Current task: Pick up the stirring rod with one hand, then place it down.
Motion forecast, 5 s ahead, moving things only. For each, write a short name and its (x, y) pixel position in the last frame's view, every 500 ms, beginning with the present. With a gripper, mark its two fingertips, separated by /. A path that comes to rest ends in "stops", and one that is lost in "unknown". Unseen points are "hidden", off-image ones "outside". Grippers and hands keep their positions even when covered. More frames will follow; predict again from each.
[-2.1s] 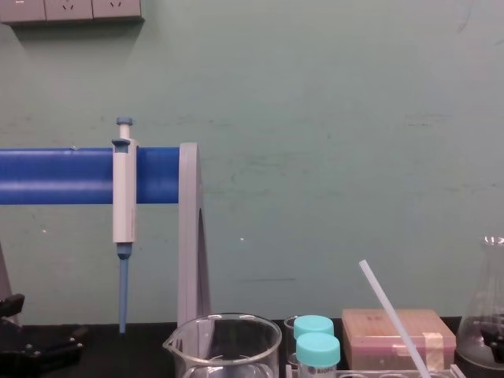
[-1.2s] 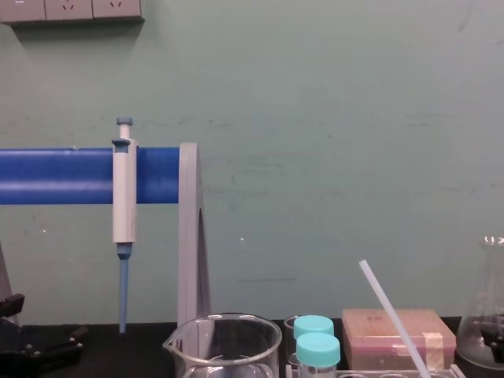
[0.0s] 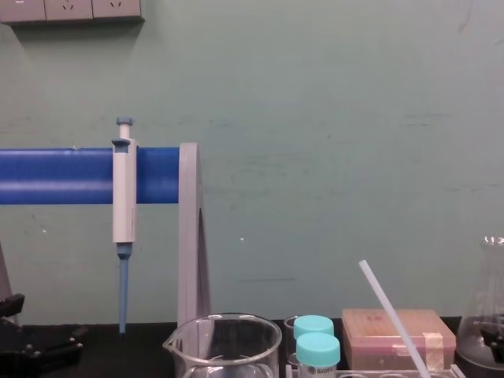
white plastic stirring rod: (418, 361) (418, 361) (418, 361) (418, 361) (418, 361) (418, 361) (418, 361) (421, 360) (419, 340) (425, 283) (433, 219)
right gripper: (495, 351)/(484, 332) (499, 324)/(487, 311) (446, 280)/(488, 269) (389, 309)/(427, 289) (355, 328)/(393, 302) (357, 326)/(391, 302) (365, 320)/(386, 306) (374, 316)/(382, 309) (376, 290)/(382, 286) (390, 231)/(395, 227) (407, 165)/(412, 161)

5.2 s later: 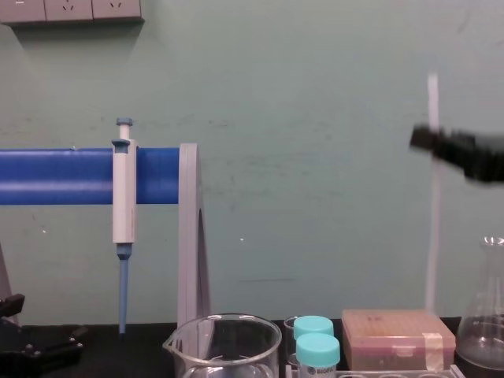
white plastic stirring rod: (436, 193) (420, 139) (416, 132) (418, 134) (418, 135) (419, 136) (418, 138) (417, 140) (415, 142) (424, 188) (436, 245)
right gripper: (413, 139)/(418, 135) (401, 83)/(407, 80) (397, 78)/(404, 74) (398, 80)/(405, 76) (399, 80)/(405, 77) (399, 81)/(405, 78) (398, 83)/(404, 80) (397, 85)/(403, 82) (396, 88)/(402, 85) (401, 134)/(407, 131) (408, 192)/(414, 188)

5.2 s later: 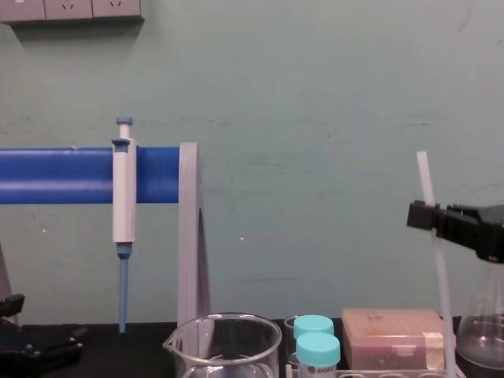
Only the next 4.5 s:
white plastic stirring rod: (441, 268) (437, 294) (434, 321) (431, 335) (430, 347) (428, 348) (423, 354) (419, 360) stops
right gripper: (411, 215)/(417, 210) (408, 241)/(413, 236) (404, 267)/(409, 261) (401, 281)/(406, 275) (398, 293)/(403, 287) (400, 290)/(408, 283) (412, 270)/(439, 260) (424, 250)/(469, 237) (466, 298)/(477, 289) (483, 315)/(480, 307)

